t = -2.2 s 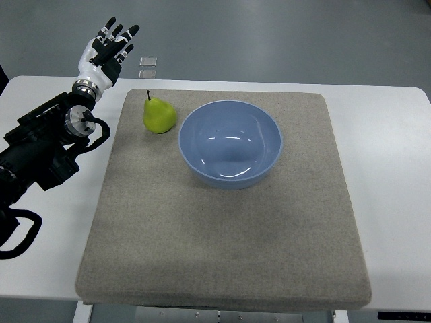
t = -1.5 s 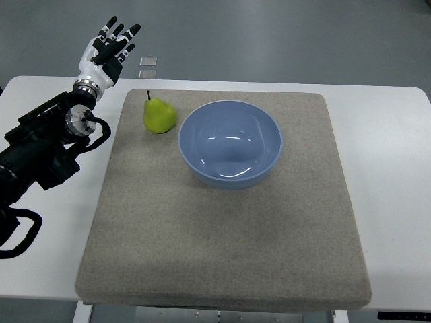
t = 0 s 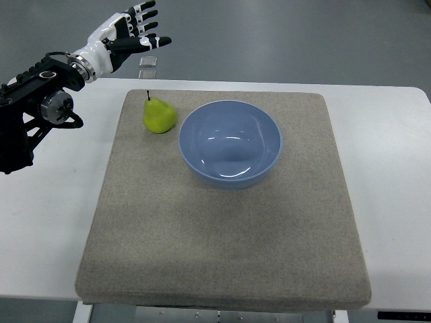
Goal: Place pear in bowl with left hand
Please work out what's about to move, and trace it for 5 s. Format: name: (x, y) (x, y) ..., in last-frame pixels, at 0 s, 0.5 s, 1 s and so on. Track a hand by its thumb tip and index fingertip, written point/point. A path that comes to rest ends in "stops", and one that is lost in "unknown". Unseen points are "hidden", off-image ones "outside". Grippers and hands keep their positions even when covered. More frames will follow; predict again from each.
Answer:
green pear: (160, 115) (160, 115) (160, 115) (160, 115) (160, 116) (161, 116) (161, 116) (159, 119) (158, 116) (162, 96) (181, 76)
black and white robot hand: (170, 40)/(154, 3) (163, 67)/(162, 26) (157, 93)/(171, 49) (150, 115)/(176, 69) (152, 122)/(178, 78) (153, 129)/(180, 87) (154, 136)/(181, 96) (157, 137)/(175, 110) (156, 134)/(174, 107) (162, 114)/(179, 85) (181, 97)/(199, 64)

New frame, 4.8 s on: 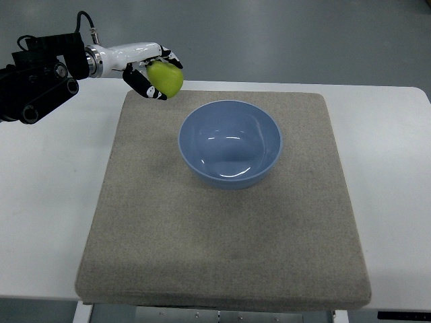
green pear: (164, 79) (202, 73) (237, 96) (239, 133) (232, 140) (229, 140) (230, 149) (232, 155) stops
black and white robot hand: (166, 98)/(182, 67) (201, 94)/(221, 60) (233, 119)/(260, 85) (232, 153)/(261, 124) (224, 161)/(253, 132) (222, 161)/(251, 132) (223, 149)/(254, 114) (219, 126)/(251, 84) (194, 81)/(204, 34) (168, 50)/(156, 7) (129, 36)/(105, 16)

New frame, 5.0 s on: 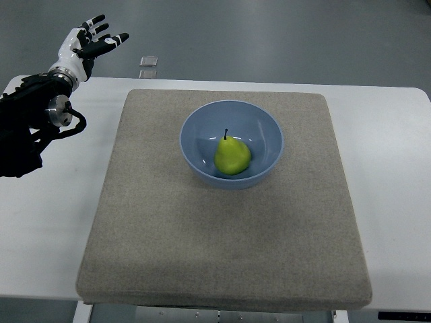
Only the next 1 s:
black and white robot hand: (127, 36)/(104, 16) (118, 34)/(96, 27) (129, 42)/(106, 34)

